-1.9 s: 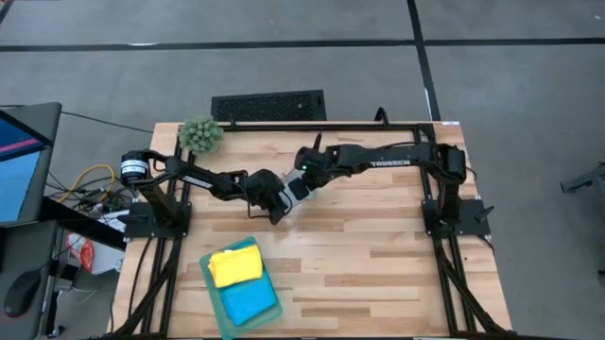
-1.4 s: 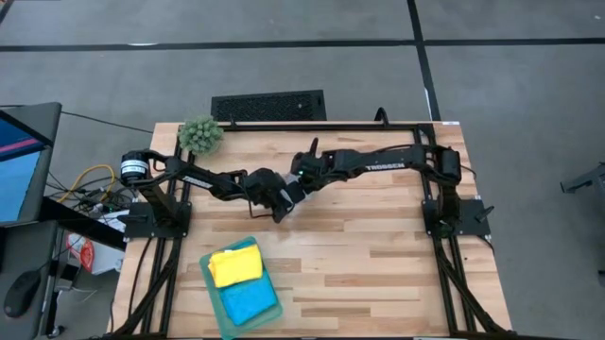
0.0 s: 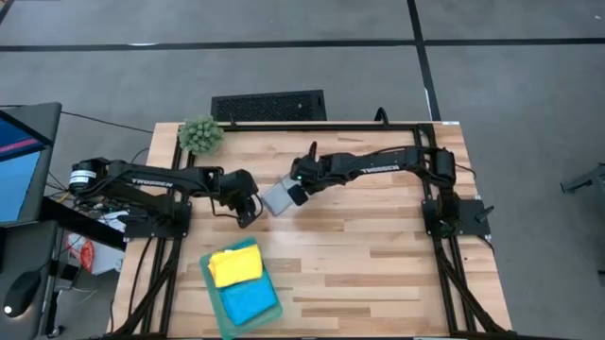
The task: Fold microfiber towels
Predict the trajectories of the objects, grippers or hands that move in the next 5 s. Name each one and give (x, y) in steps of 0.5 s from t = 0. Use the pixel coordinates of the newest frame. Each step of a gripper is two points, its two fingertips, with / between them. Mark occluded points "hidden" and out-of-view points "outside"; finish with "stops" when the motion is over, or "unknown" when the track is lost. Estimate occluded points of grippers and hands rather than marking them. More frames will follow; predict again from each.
gray microfiber towel: (297, 186) (298, 185) (298, 185) (298, 185) (298, 185) (298, 185) (299, 184) (304, 179) (311, 175) (314, 174) (316, 173)
robot's left gripper: (256, 209)/(256, 209) (260, 209)/(260, 209) (259, 206)/(259, 206) (260, 215)/(261, 216) (243, 205)/(243, 205) (234, 201)/(234, 201) (234, 198)/(234, 198) stops
robot's right gripper: (305, 185)/(306, 184) (319, 174)/(320, 172) (319, 171)/(325, 166) (300, 179)/(308, 170) (277, 207)/(280, 194) (275, 216)/(277, 204) (278, 207)/(278, 206) (287, 190)/(287, 190) (300, 182)/(300, 182) (315, 168)/(316, 167) (326, 172)/(328, 169)

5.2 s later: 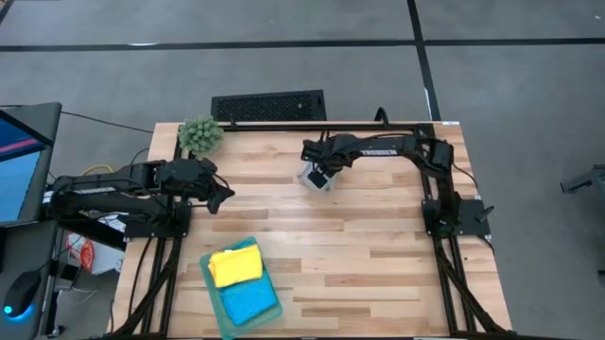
gray microfiber towel: (318, 173) (320, 173) (321, 173) (323, 173) (311, 193) (281, 235) (262, 268) (250, 297) (247, 304) (255, 300) (268, 297)
green plastic tray: (241, 288) (241, 288) (241, 288) (241, 288) (241, 288) (241, 288) (241, 288) (241, 288) (242, 288) (247, 286) (254, 284)
blue folded towel: (247, 297) (247, 297) (247, 297) (247, 297) (247, 297) (247, 297) (247, 297) (247, 297) (248, 296) (254, 294) (261, 291)
robot's right gripper: (330, 169)/(334, 165) (328, 156)/(335, 147) (326, 167)/(330, 156) (334, 174)/(337, 167) (328, 169)/(329, 168) (308, 218)/(310, 217) (255, 271)/(256, 271) (253, 313)/(254, 312) (260, 304)/(261, 303) (263, 301)/(273, 294) (278, 285)/(288, 276)

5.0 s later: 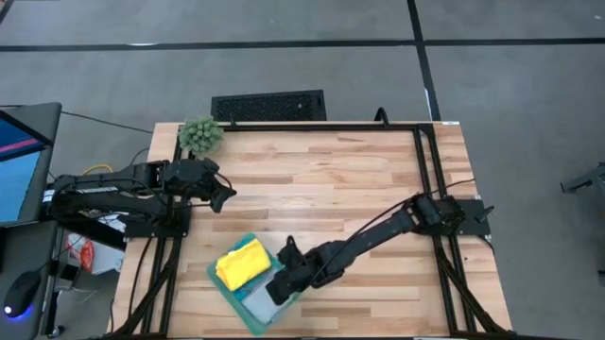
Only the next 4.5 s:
robot's left gripper: (237, 192)/(237, 193) (244, 183)/(244, 183) (207, 179)/(207, 180) (226, 187)/(226, 188) (236, 189)/(236, 190) stops
robot's right gripper: (278, 285)/(288, 276) (294, 253)/(297, 239) (367, 190)/(369, 175) (389, 190)/(385, 180) (378, 188)/(379, 179) stops

